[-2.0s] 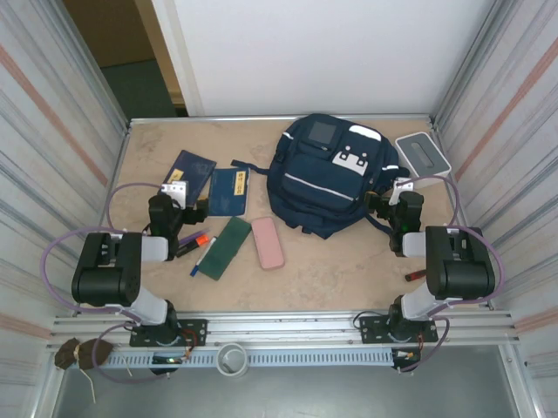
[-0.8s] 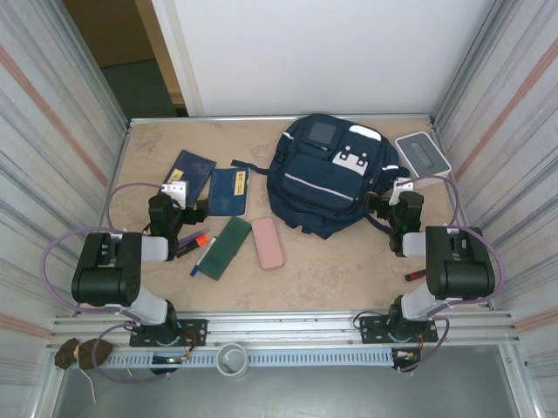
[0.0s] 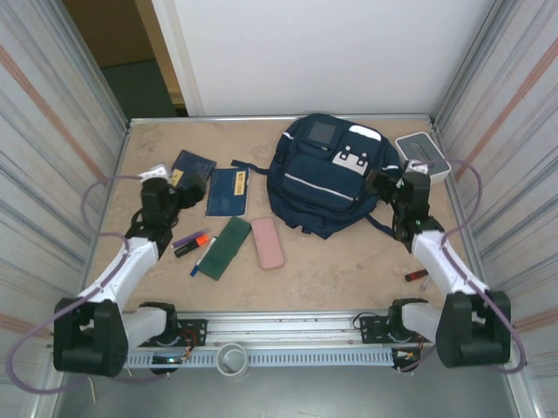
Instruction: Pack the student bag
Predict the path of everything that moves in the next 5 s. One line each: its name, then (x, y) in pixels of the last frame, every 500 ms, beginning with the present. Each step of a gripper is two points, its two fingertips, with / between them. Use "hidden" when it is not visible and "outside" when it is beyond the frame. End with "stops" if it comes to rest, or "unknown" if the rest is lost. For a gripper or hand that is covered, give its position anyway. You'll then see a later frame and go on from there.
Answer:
navy backpack: (330, 174) (325, 173) (321, 172) (317, 171) (319, 168) (320, 166) (319, 164) (318, 164) (319, 164) (321, 164) (326, 165)
robot's left gripper: (173, 190)/(199, 179) (266, 208)/(293, 205) (284, 203)/(293, 202) (258, 171)/(259, 171) (260, 163)/(260, 162) (243, 163)/(256, 160) (282, 203)/(299, 209) (306, 200)/(319, 205) (314, 192)/(315, 192) (301, 198)/(302, 199) (288, 205)/(289, 206)
robot's right gripper: (376, 174)/(404, 184) (365, 191)/(380, 203) (365, 195)/(367, 197) (330, 201)/(341, 209) (354, 197)/(367, 211) (351, 193)/(352, 193) (339, 172)/(339, 173) (339, 173)/(339, 174) (339, 176)/(339, 176) (351, 181)/(351, 181) (358, 175)/(360, 177)

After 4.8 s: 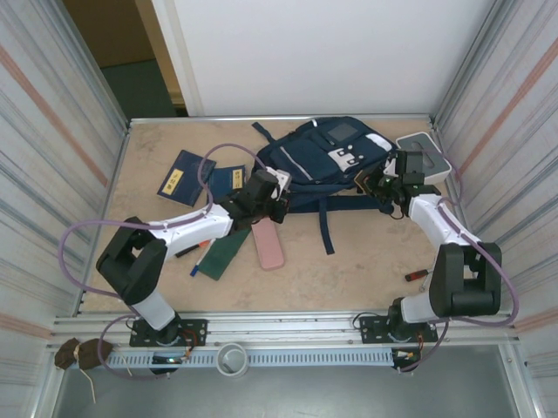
navy backpack: (324, 165) (328, 165) (330, 168) (333, 170) (337, 172) (338, 172) (341, 176) (343, 182) (344, 187) (339, 192) (338, 192)
robot's left gripper: (285, 202)/(286, 202) (303, 204)/(304, 204) (312, 217)/(312, 217) (299, 213)/(300, 214) (286, 209)/(287, 210) (288, 211)/(288, 212) (274, 202)/(275, 202) (281, 206)/(282, 206) (281, 207)/(281, 207) (264, 194)/(265, 195) (268, 180)/(269, 180)
robot's right gripper: (357, 179)/(357, 179) (360, 166)/(372, 179) (335, 198)/(348, 214) (350, 205)/(351, 206) (339, 197)/(356, 201) (306, 210)/(319, 202) (331, 208)/(332, 208) (307, 211)/(325, 200) (306, 211)/(306, 210) (314, 216)/(315, 216) (312, 217)/(312, 216)

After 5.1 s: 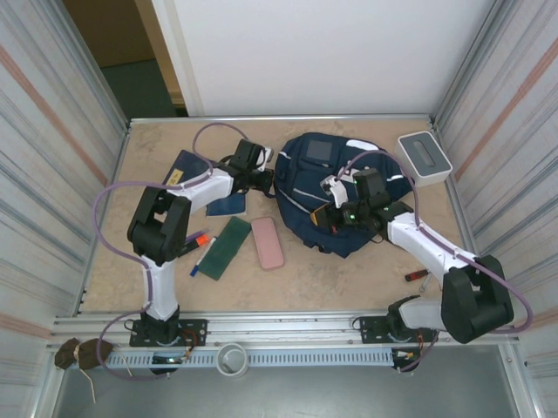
robot's left gripper: (267, 179)/(269, 180) (253, 190)/(265, 191) (259, 207)/(274, 208) (252, 215)/(269, 216) (251, 213)/(269, 214) (259, 208)/(279, 209) (221, 216)/(244, 216) (203, 207)/(228, 204) (203, 203)/(224, 198) (207, 198)/(223, 194) (210, 199)/(220, 195)
robot's right gripper: (312, 215)/(312, 215) (302, 202)/(306, 201) (314, 202)/(330, 197) (306, 211)/(322, 197) (317, 185)/(317, 185) (325, 161)/(325, 161) (324, 164)/(324, 164) (320, 168)/(320, 168) (297, 184)/(313, 178) (236, 192)/(254, 190) (237, 191)/(249, 192)

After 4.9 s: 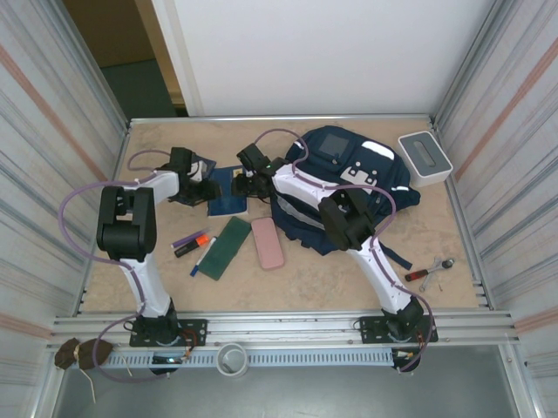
teal-blue book with yellow label: (228, 191) (235, 186) (243, 181) (244, 180) (244, 180) (242, 169) (238, 153) (235, 146) (232, 157) (235, 172) (247, 185)
robot's left gripper: (210, 199)/(220, 195) (214, 198)/(222, 194) (222, 197)/(233, 190) (227, 196)/(235, 191) (228, 197)/(236, 192) (212, 178)/(223, 168) (221, 169)/(229, 155) (234, 163)/(235, 161) (223, 175)/(225, 174) (223, 187)/(224, 186) (231, 197)/(233, 196)
robot's right gripper: (236, 192)/(250, 193) (248, 183)/(248, 183) (254, 171)/(254, 171) (253, 171)/(254, 172) (252, 175)/(252, 175) (256, 154)/(256, 155) (252, 140)/(252, 140) (261, 150)/(263, 152) (312, 183)/(329, 178) (313, 213)/(332, 198) (322, 200)/(322, 200)

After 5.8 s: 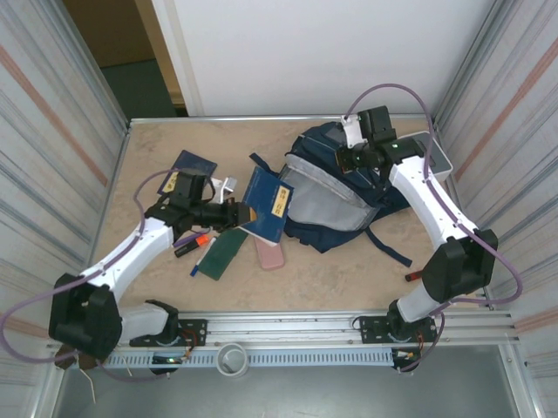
navy backpack: (339, 187) (347, 180) (353, 174) (356, 172) (352, 173) (336, 175) (321, 179) (309, 188) (314, 185) (328, 177) (332, 175)
teal-blue book with yellow label: (266, 206) (294, 200) (310, 198) (310, 199) (308, 201) (298, 203) (294, 199) (299, 187) (310, 181) hidden hidden
dark navy book with yellow label: (187, 178) (187, 178) (187, 178) (187, 178) (187, 178) (187, 178) (187, 178) (187, 178) (187, 178) (187, 178) (202, 183)
white and grey tissue box: (424, 159) (435, 157) (441, 157) stops
pink pencil case: (268, 243) (268, 243) (268, 243) (268, 243) (268, 243) (268, 243) (267, 250) (266, 268) stops
robot's left gripper: (254, 219)/(256, 218) (297, 210)/(298, 208) (300, 206)/(302, 205) (300, 209)/(301, 207) (299, 210)/(301, 208) (296, 211)/(298, 209) (279, 209)/(281, 208) (292, 193)/(293, 191) (297, 191)/(305, 186) (209, 183)/(222, 174) (184, 187)/(197, 178)
robot's right gripper: (340, 156)/(340, 156) (334, 140)/(334, 140) (338, 178)/(352, 174) (332, 193)/(352, 184) (326, 197)/(348, 183) (331, 185)/(332, 185) (307, 170)/(307, 169) (307, 169)/(307, 168) (315, 163)/(315, 163) (325, 172)/(327, 171) (321, 175)/(333, 171)

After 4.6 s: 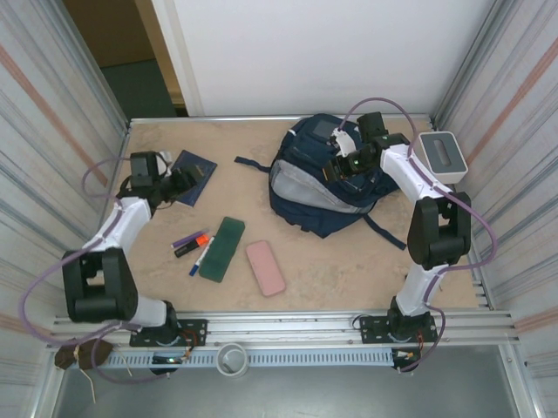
dark navy book with yellow label: (187, 178) (206, 185) (226, 191) (234, 194) (235, 194) (238, 194) (243, 169) (264, 152) (295, 155) (302, 138) (297, 136)
robot's left gripper: (187, 185)/(201, 175) (187, 188)/(199, 179) (231, 193)/(244, 186) (206, 196)/(218, 188) (216, 199)/(225, 193) (222, 193)/(224, 192) (218, 163)/(219, 162) (254, 153)/(254, 153) (263, 162)/(269, 160) (269, 168)/(276, 162) (271, 156)/(272, 155)
robot's right gripper: (325, 173)/(331, 171) (319, 172)/(331, 168) (295, 170)/(311, 169) (237, 187)/(254, 182) (245, 194)/(258, 191) (246, 193)/(257, 191) (247, 172)/(265, 169) (287, 150)/(303, 153) (302, 146)/(303, 146) (311, 127)/(311, 128) (309, 131)/(310, 132)

